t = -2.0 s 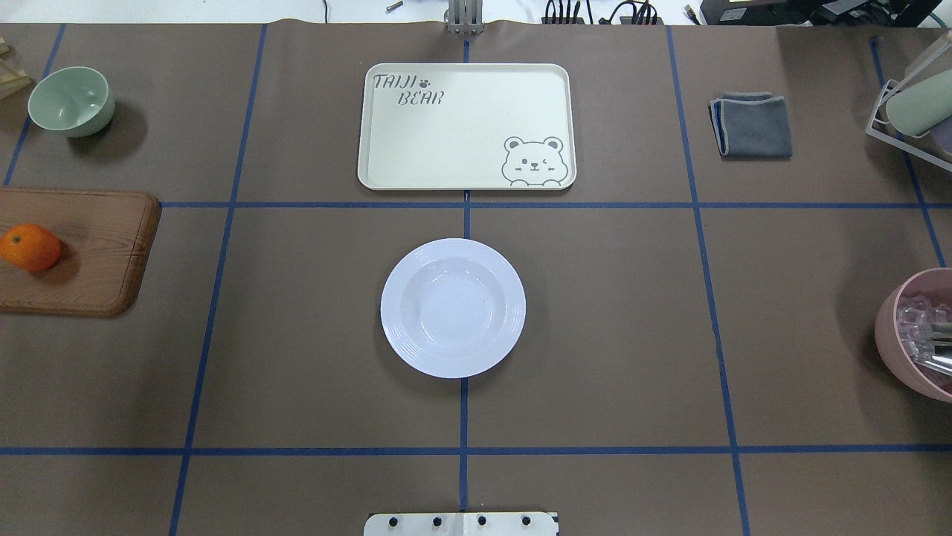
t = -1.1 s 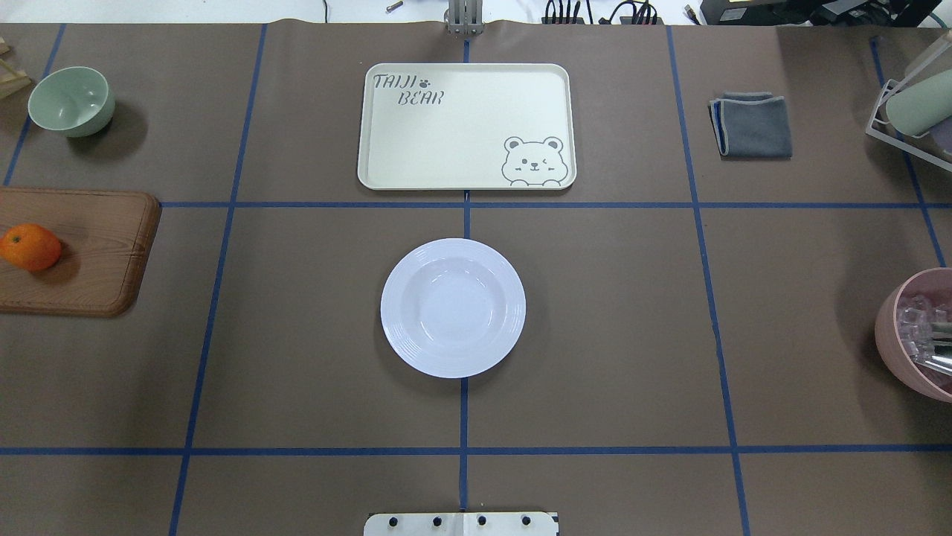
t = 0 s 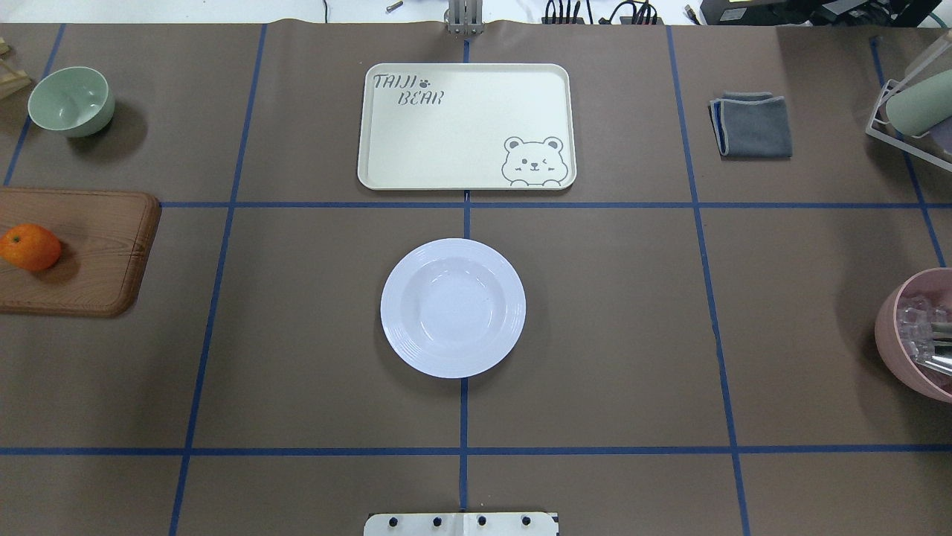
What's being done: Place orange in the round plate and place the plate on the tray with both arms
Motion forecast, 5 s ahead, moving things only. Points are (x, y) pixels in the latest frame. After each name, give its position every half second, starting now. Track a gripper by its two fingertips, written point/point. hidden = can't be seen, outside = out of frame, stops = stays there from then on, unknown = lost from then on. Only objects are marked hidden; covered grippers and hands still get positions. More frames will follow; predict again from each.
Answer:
orange: (30, 247) (30, 247) (30, 247) (30, 247) (30, 247) (30, 247) (25, 247) (71, 205) (214, 188) (361, 187) (428, 258)
robot's left gripper: outside outside outside/(32, 210) outside/(50, 226) outside/(52, 235) outside/(55, 244) (7, 243)/(55, 245) (49, 209)/(91, 211) (175, 141)/(221, 134) (344, 193)/(390, 178) (406, 260)/(450, 247)

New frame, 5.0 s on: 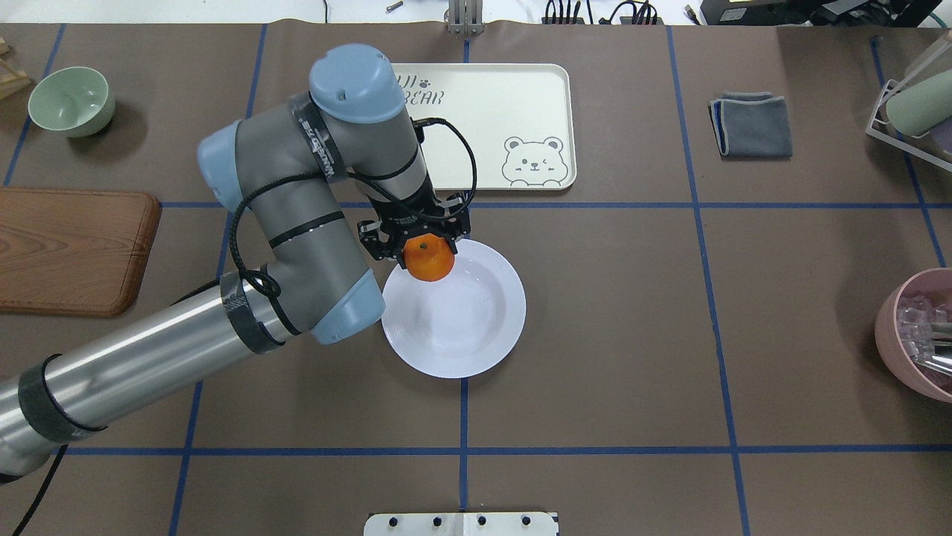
orange: (428, 258) (436, 274) (444, 290) (451, 304) stops
robot's left gripper: (406, 260)/(450, 247) (420, 293)/(462, 282) (421, 301)/(464, 291) (419, 298)/(472, 286) (387, 251)/(444, 235) (273, 169)/(331, 154) (128, 116)/(190, 102) (59, 91)/(125, 84) (43, 81)/(110, 72) stops
robot's right gripper: outside outside outside outside outside (813, 135)/(867, 144) (627, 162)/(678, 180) (549, 214)/(590, 241) (523, 240)/(555, 269) (504, 266)/(535, 293) (498, 280)/(529, 305)

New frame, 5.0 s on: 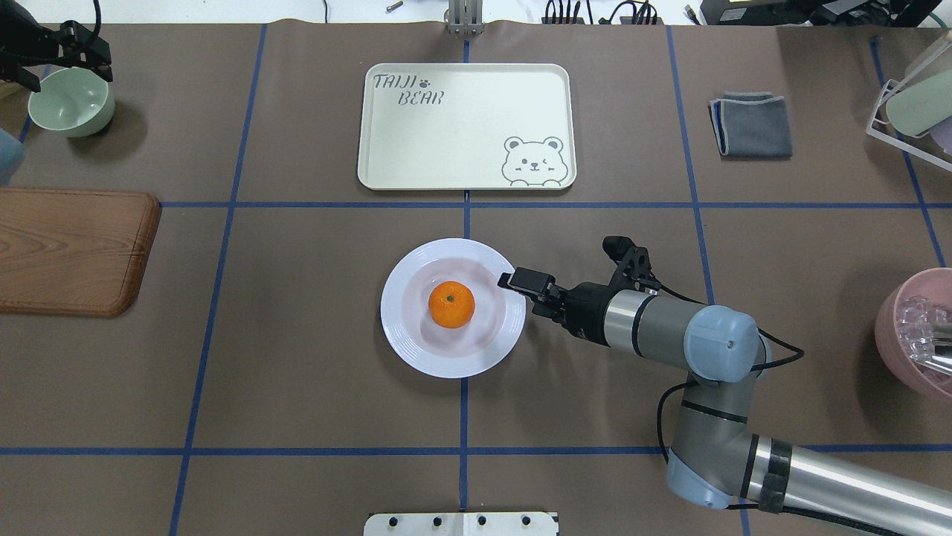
orange: (451, 304) (451, 304) (451, 304) (450, 304) (447, 303) (439, 301) (427, 293) (408, 272) (389, 250) (386, 198) (416, 112)
white round plate: (452, 307) (452, 307) (452, 307) (452, 307) (449, 306) (441, 304) (432, 297) (417, 279) (403, 262) (401, 212) (425, 124)
robot's right gripper: (498, 280)/(529, 305) (492, 285)/(525, 310) (481, 284)/(514, 309) (474, 285)/(506, 311) (470, 287)/(502, 314) (465, 283)/(494, 308) (460, 283)/(475, 296) (460, 282)/(464, 286) (447, 268)/(449, 270) (450, 213)/(451, 215) (468, 135)/(468, 138)

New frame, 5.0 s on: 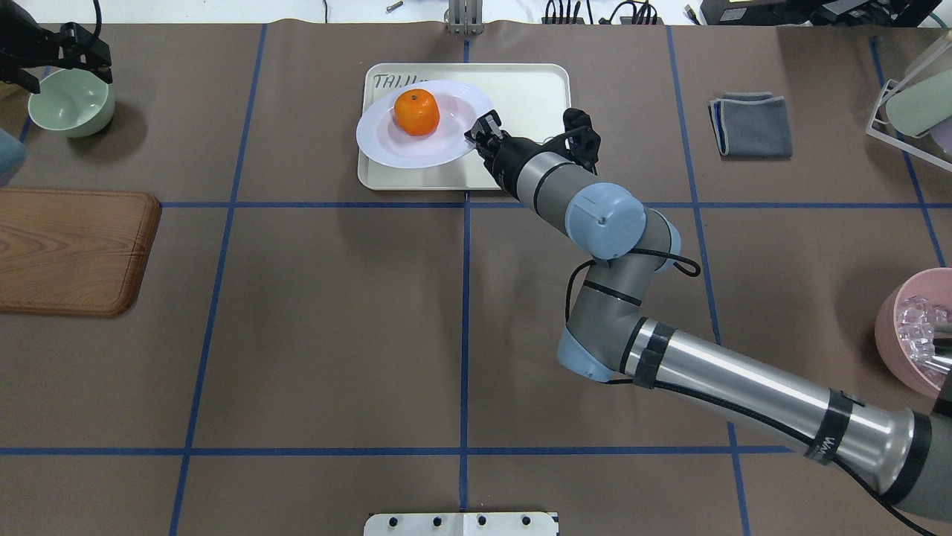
orange: (416, 112) (441, 104) (451, 103) stops
white round plate: (425, 124) (449, 114) (458, 113) (463, 123) stops
robot's left gripper: (39, 84)/(106, 76) (40, 89)/(106, 80) (32, 84)/(100, 77) (31, 84)/(100, 76) (25, 91)/(93, 84) outside/(5, 129) outside outside outside stops
robot's right gripper: (468, 135)/(468, 138) (487, 122)/(488, 125) (495, 125)/(497, 129) (523, 133)/(551, 156) (652, 125)/(705, 140) (883, 154)/(948, 145) outside outside outside outside outside

